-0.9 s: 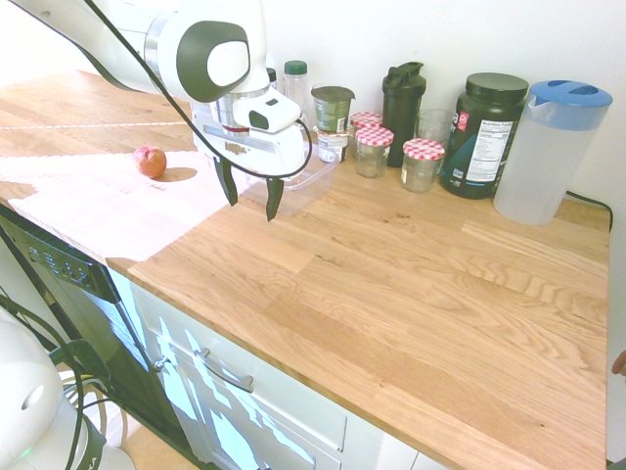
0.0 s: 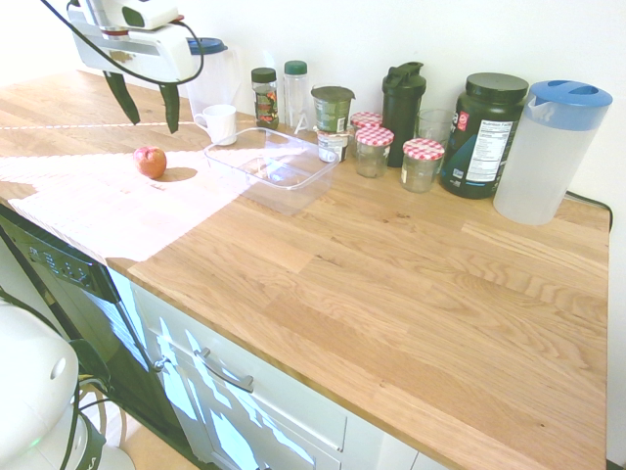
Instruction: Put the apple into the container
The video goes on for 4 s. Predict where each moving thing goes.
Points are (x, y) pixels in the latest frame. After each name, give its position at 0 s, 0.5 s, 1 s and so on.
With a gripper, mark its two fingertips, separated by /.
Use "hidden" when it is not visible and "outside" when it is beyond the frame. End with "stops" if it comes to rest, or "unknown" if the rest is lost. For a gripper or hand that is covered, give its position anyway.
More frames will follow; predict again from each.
red apple: (150, 163) (150, 163) (150, 163) (149, 162) (146, 162) (148, 156) (161, 127) (226, 102) (269, 147)
gripper: (171, 128)/(136, 121) (136, 141)/(100, 140) (153, 154)/(119, 153) (167, 165)/(135, 164) (167, 166)/(135, 165) (166, 166)/(141, 166) (173, 132)/(148, 129) (258, 108)/(233, 102) (288, 167)/(265, 158)

